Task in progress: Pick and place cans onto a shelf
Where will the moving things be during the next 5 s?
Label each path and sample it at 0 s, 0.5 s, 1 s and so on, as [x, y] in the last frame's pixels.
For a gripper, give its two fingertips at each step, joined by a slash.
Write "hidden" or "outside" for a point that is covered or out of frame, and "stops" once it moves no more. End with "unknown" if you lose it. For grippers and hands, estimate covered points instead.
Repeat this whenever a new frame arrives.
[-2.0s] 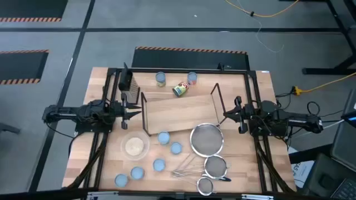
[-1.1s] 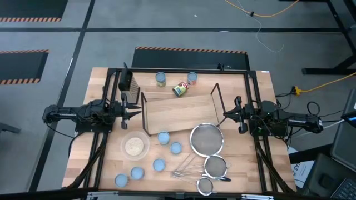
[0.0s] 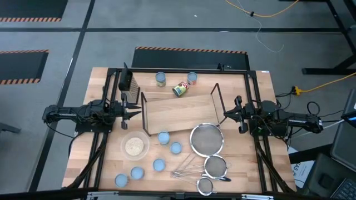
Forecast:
robot's right gripper: [224, 114]/[224, 113] [228, 111]/[227, 110] [230, 106]/[230, 104] [231, 103]/[231, 97] [230, 94]/[231, 87] [207, 79]/[212, 72] [193, 74]/[197, 67] [191, 80]/[194, 74] [191, 81]/[194, 76] [189, 83]/[193, 77] [190, 83]/[192, 79]

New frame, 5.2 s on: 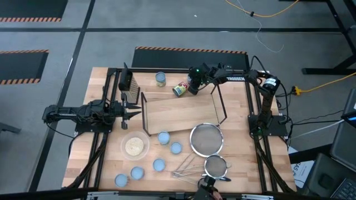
red-labeled can: [192, 78] hidden [194, 87] [196, 100] [198, 119] [194, 119] stops
robot's right gripper: [190, 82]/[192, 79] [192, 80]/[192, 80] [194, 81]/[195, 80] [195, 112]/[194, 111] [199, 123]/[199, 123] [194, 124]/[193, 123] [195, 124]/[195, 124] [196, 125]/[194, 122] [194, 121]/[192, 117] [193, 110]/[193, 107] [194, 114]/[195, 111]

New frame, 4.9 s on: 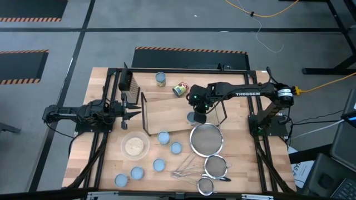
red-labeled can: [192, 118] [192, 118] [198, 116] [204, 116] stops
robot's right gripper: [195, 114]/[196, 110] [195, 114]/[195, 112] [198, 112]/[198, 112] [206, 111]/[206, 111] [205, 112]/[205, 111] [205, 113]/[205, 110] [204, 112]/[204, 109] [195, 103]/[195, 99] [186, 88]/[187, 84] [178, 87]/[179, 83] [171, 90]/[174, 83]

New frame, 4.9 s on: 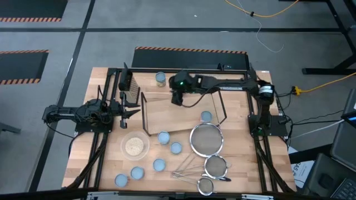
robot's right gripper: [171, 91]/[173, 84] [172, 93]/[174, 86] [173, 94]/[175, 87] [176, 91]/[178, 85] [179, 88]/[181, 83] [180, 88]/[181, 83] [180, 88]/[182, 83] [180, 87]/[182, 83] [180, 87]/[183, 83] [180, 89]/[182, 85] [179, 90]/[181, 85]

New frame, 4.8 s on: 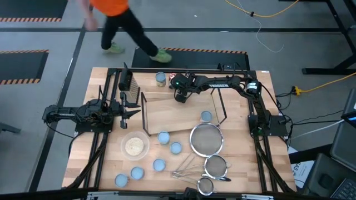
green-labeled can: [174, 81] [174, 81] [174, 81] [172, 81] [172, 81] [171, 81] [171, 81] [171, 81] [169, 82] [167, 84] [173, 87]
pale yellow-labeled can: [161, 79] [161, 79] [161, 79] [161, 79] [161, 79] [160, 80] [160, 80] [160, 80] [154, 84] [146, 89] [146, 89]
robot's right gripper: [180, 89]/[182, 85] [178, 87]/[180, 83] [178, 86]/[180, 82] [177, 86]/[178, 83] [177, 86]/[178, 84] [178, 85]/[178, 85] [178, 86]/[178, 85] [175, 87]/[178, 82] [175, 84]/[176, 83] [175, 84]/[175, 84] [181, 84]/[181, 84]

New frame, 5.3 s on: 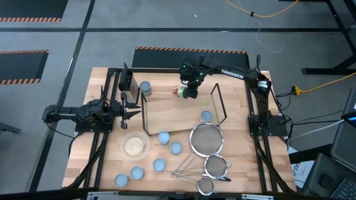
green-labeled can: [180, 92] [190, 103] [195, 109] [197, 104] stops
robot's left gripper: [141, 107]/[141, 111] [141, 107]/[141, 111] [141, 107]/[141, 111] [141, 107]/[141, 111] [141, 107]/[141, 111] [141, 107]/[141, 111] [141, 107]/[141, 111] [141, 107]/[141, 111] [141, 107]/[141, 111] [137, 105]/[137, 108] [138, 101]/[138, 104]
robot's right gripper: [189, 89]/[189, 89] [198, 101]/[198, 101] [202, 105]/[202, 105] [204, 101]/[204, 101] [204, 101]/[204, 101] [204, 101]/[204, 101] [203, 100]/[204, 100] [203, 100]/[203, 100] [202, 100]/[203, 99] [209, 91]/[209, 90] [210, 82]/[211, 80]

